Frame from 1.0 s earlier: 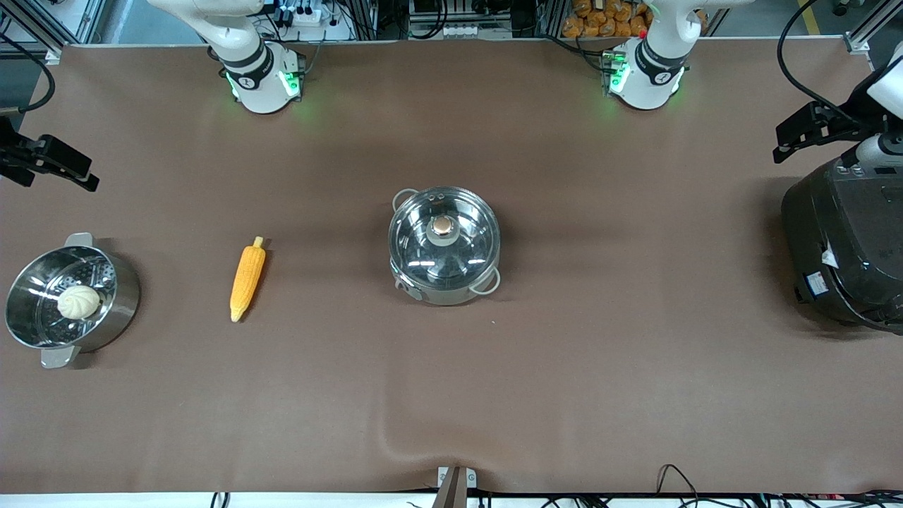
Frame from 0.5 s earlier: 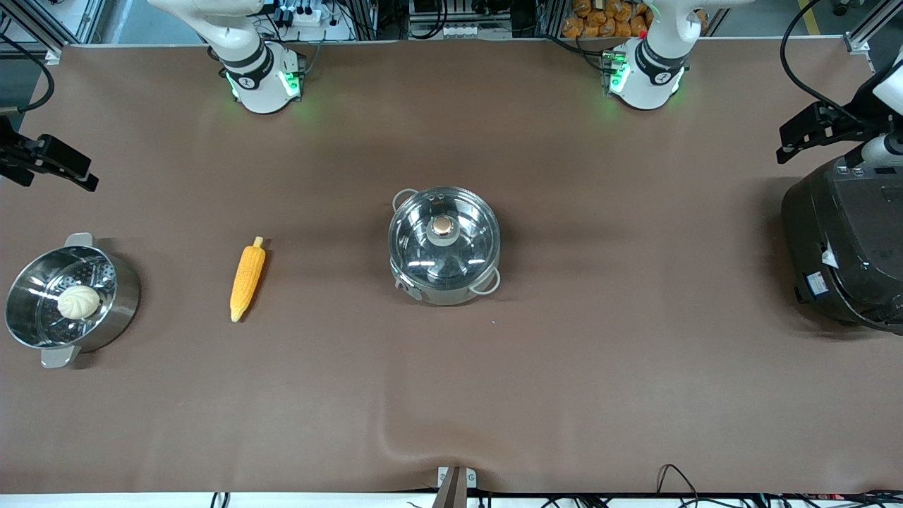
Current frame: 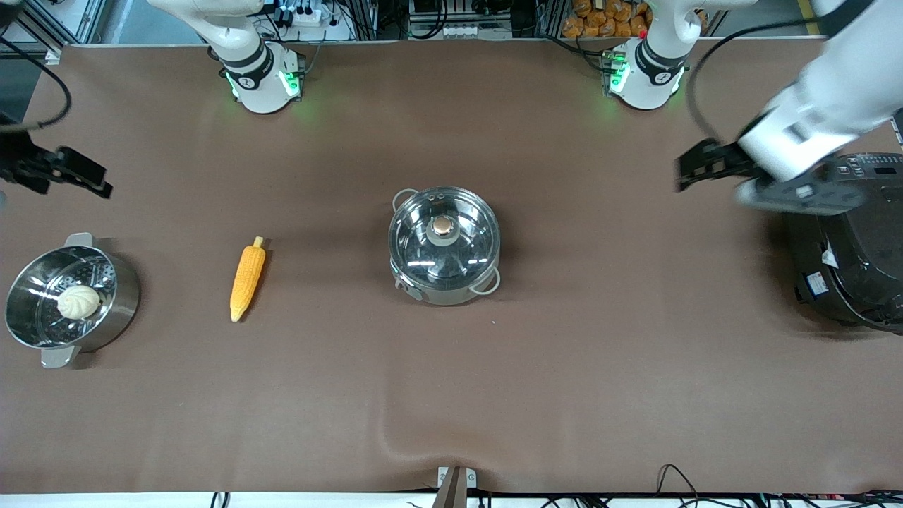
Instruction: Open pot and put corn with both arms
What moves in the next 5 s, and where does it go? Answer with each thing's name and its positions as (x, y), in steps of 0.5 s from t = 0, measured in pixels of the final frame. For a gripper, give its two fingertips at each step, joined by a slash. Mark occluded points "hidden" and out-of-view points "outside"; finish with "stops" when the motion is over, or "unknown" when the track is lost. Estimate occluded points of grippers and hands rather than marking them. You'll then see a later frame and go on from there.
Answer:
yellow corn cob: (247, 279) (247, 279) (247, 279) (247, 279) (238, 280) (229, 282) (246, 281) (301, 270) (375, 244) (423, 240) (439, 243)
glass pot lid with knob: (443, 236) (443, 236) (443, 236) (443, 236) (443, 236) (443, 236) (443, 236) (527, 241) (627, 253) (646, 263) (641, 268)
robot's left gripper: (678, 188)/(734, 193) (513, 213)/(561, 203) (443, 237)/(484, 220) (427, 239)/(465, 222) (424, 237)/(461, 221) (429, 236)/(455, 225) (431, 236)/(451, 228) (498, 233)/(522, 223) (640, 249)/(666, 245) (640, 268)/(662, 265) (629, 265)/(649, 263)
robot's right gripper: (51, 190)/(109, 194) (146, 250)/(193, 250) (209, 261)/(247, 260) (224, 267)/(260, 265) (234, 270)/(259, 270) (234, 268)/(248, 269) (236, 272)/(251, 271) (288, 262)/(303, 262) (368, 228)/(383, 228) (427, 220)/(443, 220) (425, 229)/(454, 230)

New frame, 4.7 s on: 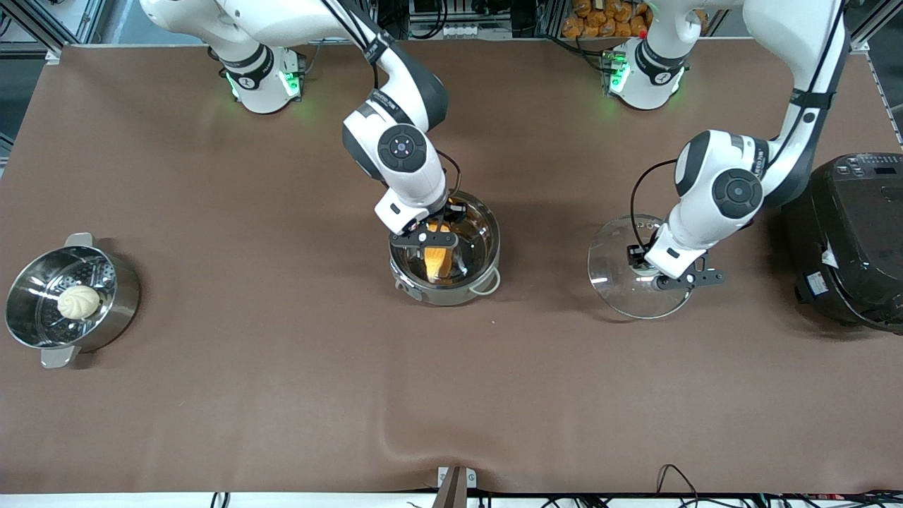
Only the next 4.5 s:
robot's left gripper: (635, 265)/(656, 263) (627, 264)/(647, 262) (636, 269)/(667, 269) (673, 272)/(721, 271) (720, 229)/(780, 227) (755, 192)/(818, 188) (754, 175)/(813, 173) stops
robot's right gripper: (431, 223)/(448, 224) (416, 232)/(456, 234) (340, 250)/(385, 254) (221, 240)/(270, 243) (84, 200)/(136, 204) (54, 190)/(110, 193) (61, 177)/(117, 177) (34, 171)/(95, 171) stops

